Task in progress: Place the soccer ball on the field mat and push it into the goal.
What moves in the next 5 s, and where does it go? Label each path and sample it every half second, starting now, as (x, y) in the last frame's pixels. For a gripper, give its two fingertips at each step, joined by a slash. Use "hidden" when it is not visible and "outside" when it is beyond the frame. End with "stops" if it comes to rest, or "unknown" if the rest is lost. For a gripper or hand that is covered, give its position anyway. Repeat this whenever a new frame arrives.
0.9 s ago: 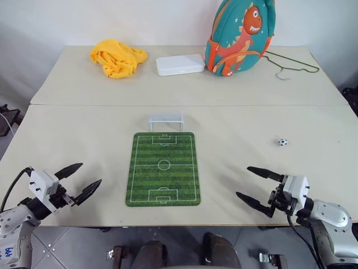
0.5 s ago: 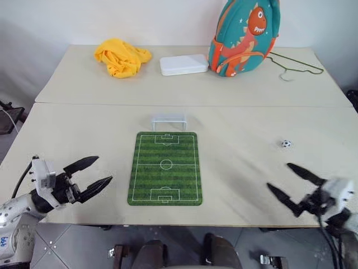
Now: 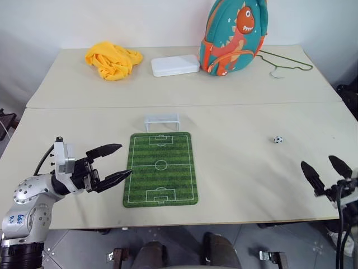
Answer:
small black and white soccer ball: (278, 140) (284, 140) (279, 137) (188, 179) (165, 190) (157, 193) (153, 194) (150, 194) (151, 192) stops
left gripper: (122, 145)/(133, 170) (130, 149)/(139, 174) (131, 150)/(140, 175) (120, 171)/(122, 202) (110, 183)/(114, 213) (108, 184)/(113, 213) (109, 182)/(114, 211) (109, 179)/(115, 208) (106, 183)/(112, 212) (103, 186)/(108, 216) (100, 186)/(107, 215)
right gripper: (302, 161)/(329, 156) (272, 138)/(294, 134) (272, 137)/(281, 134) (186, 183)/(185, 173) (163, 195)/(161, 186) (157, 201)/(155, 187) (156, 205)/(153, 184) (155, 199)/(153, 174) (156, 205)/(155, 189) (157, 210)/(157, 205) (148, 209)/(147, 205)

